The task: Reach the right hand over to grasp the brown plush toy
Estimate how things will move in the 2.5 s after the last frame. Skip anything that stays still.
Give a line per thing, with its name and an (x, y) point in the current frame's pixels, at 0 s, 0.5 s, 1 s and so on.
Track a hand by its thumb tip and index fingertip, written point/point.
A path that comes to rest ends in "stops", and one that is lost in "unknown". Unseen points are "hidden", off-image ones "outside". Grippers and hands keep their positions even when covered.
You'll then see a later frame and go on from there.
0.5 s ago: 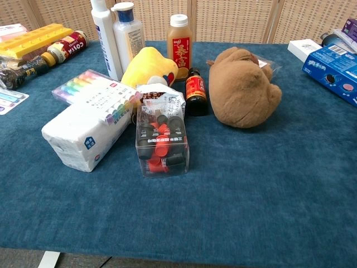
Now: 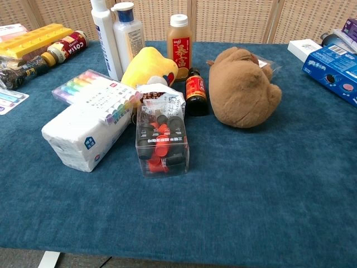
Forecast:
brown plush toy: (243, 88) (243, 88) (240, 88) (239, 89) (238, 86) (242, 63)
five-fingered robot hand: outside (297, 106)/(277, 41) (248, 106)/(233, 49) (237, 114)/(225, 57) (231, 103)/(225, 58) (231, 69)/(233, 22)

